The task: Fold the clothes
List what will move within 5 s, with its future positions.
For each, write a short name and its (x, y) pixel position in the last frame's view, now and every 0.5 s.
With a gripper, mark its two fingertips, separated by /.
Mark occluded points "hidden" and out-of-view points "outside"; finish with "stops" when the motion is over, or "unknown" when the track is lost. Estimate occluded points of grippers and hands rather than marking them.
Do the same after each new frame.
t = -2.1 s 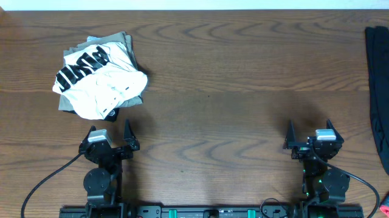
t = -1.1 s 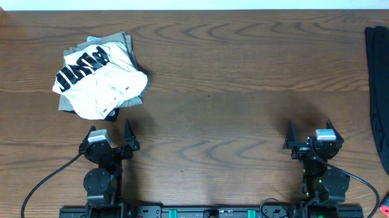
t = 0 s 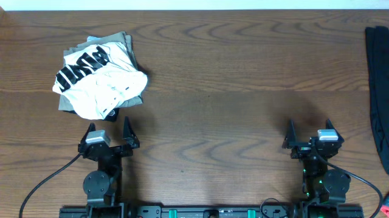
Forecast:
dark leggings with red-trimmed waistband: (380, 94) (380, 94) (380, 94) (380, 94) (380, 94) (380, 94) (380, 94) (380, 94) (380, 93) (372, 90) (301, 59)
robot's left gripper: (92, 124)/(125, 120) (91, 110)/(125, 106) (127, 84)/(155, 85) (136, 76)/(162, 78) stops
robot's right gripper: (290, 121)/(324, 120) (295, 118)/(330, 118) (302, 119)/(335, 129) (383, 139)/outside outside outside outside outside outside (361, 105)/(361, 105) (288, 44)/(289, 45)

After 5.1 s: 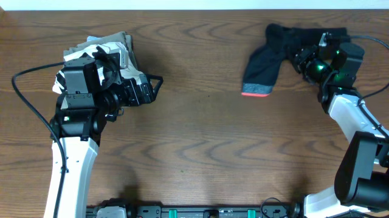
dark leggings with red-trimmed waistband: (287, 53) (270, 60) (220, 75) (207, 85) (207, 85) (207, 85) (205, 87) (204, 88) (199, 91) (191, 94) (191, 94)
robot's left gripper: (137, 79)/(162, 80) (139, 79)/(165, 81) (147, 82)/(172, 84) (147, 84)/(172, 86) (163, 102)/(182, 100) (176, 107)/(193, 108) (176, 106)/(194, 109) (188, 110)/(188, 110) (160, 88)/(166, 89) (144, 94)/(155, 97) (141, 114)/(155, 116)
robot's right gripper: (286, 48)/(286, 49) (266, 57)/(266, 57) (229, 58)/(230, 61) (260, 73)/(268, 89) (259, 76)/(266, 89) (259, 77)/(265, 89) (259, 79)/(265, 90) (259, 81)/(264, 89) (258, 84)/(264, 88) (243, 93)/(253, 94) (246, 98)/(257, 100)

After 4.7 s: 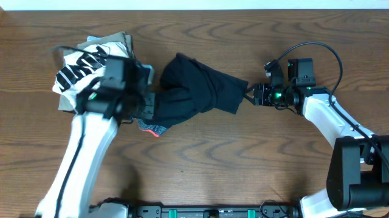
dark leggings with red-trimmed waistband: (191, 94) (191, 94) (193, 94) (190, 93) (178, 100) (175, 108) (172, 115) (172, 115) (174, 114) (178, 107) (209, 88)
robot's left gripper: (145, 103)/(158, 105) (134, 112)/(149, 114) (150, 112)/(153, 112) (150, 93)/(151, 93) (140, 88)/(141, 89) (138, 99)/(139, 99) (138, 103)/(138, 103) (137, 102)/(138, 103) (138, 101)/(139, 101) (135, 100)/(136, 100) (147, 64)/(147, 64)
robot's right gripper: (244, 95)/(254, 96) (247, 98)/(258, 100) (249, 99)/(259, 101) (259, 101)/(264, 102) (223, 90)/(234, 86) (185, 89)/(201, 79) (174, 102)/(190, 87) (173, 116)/(182, 94) (176, 124)/(179, 99) (183, 97)/(183, 97) (315, 38)/(315, 38)

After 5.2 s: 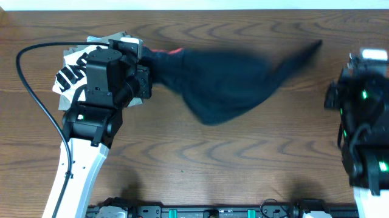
dark leggings with red-trimmed waistband: (224, 81) (218, 113) (220, 115) (223, 115) (227, 115) (236, 109) (240, 105) stops
robot's left gripper: (145, 65)/(146, 66) (149, 87)/(150, 87) (149, 87)/(150, 87) (149, 87)/(150, 87) (149, 85)/(150, 85) (148, 84)/(149, 84) (146, 78)/(147, 78) (151, 80)/(152, 80) (147, 74)/(148, 74) stops
robot's right gripper: (341, 71)/(350, 72) (301, 96)/(312, 97) (263, 111)/(272, 112) (264, 111)/(281, 112) (280, 106)/(280, 106) (324, 44)/(324, 44) (334, 34)/(335, 35) (294, 83)/(319, 92) (273, 109)/(300, 115) (278, 129)/(305, 140) (282, 139)/(301, 149)

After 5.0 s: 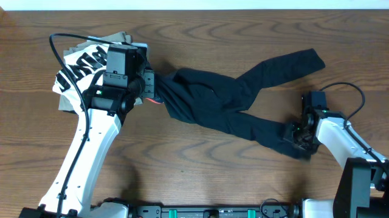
dark leggings with red-trimmed waistband: (239, 103) (239, 101) (243, 106) (246, 110) (252, 115) (256, 118) (256, 118) (256, 118) (256, 118) (256, 120) (256, 125)
robot's left gripper: (146, 75)/(147, 75) (142, 76)/(150, 77) (139, 74)/(154, 76) (150, 89)/(165, 91) (150, 91)/(166, 93) (173, 83)/(185, 85) (183, 87)/(194, 90) (189, 93)/(195, 96) (191, 93)/(197, 96) (190, 90)/(196, 93) (187, 83)/(193, 86)
robot's right gripper: (284, 139)/(300, 148) (292, 136)/(292, 136) (325, 109)/(325, 109) (359, 114)/(359, 114) (380, 136)/(381, 137) (372, 140)/(373, 141) (285, 105)/(285, 105) (216, 124)/(216, 124) (212, 138)/(212, 138) (220, 151)/(220, 151) (217, 171)/(217, 171)

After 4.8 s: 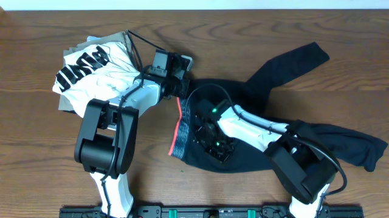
dark leggings with red-trimmed waistband: (257, 123) (256, 128) (255, 131) (256, 132) (256, 132) (258, 133) (264, 133) stops
robot's left gripper: (188, 83)/(194, 86) (182, 88)/(188, 90) (167, 81)/(175, 83) (166, 82)/(175, 84) (166, 82)/(175, 85) (166, 83)/(175, 85) (166, 84)/(175, 86) (168, 86)/(177, 88) (187, 95)/(199, 99) (190, 98)/(204, 102) (197, 101)/(209, 105)
robot's right gripper: (220, 163)/(220, 163) (217, 163)/(218, 163) (265, 55)/(279, 52) (297, 56)/(318, 60) (303, 60)/(303, 60) (361, 54)/(361, 54) (370, 103)/(382, 112) (355, 97)/(368, 105) (348, 104)/(360, 110) stops

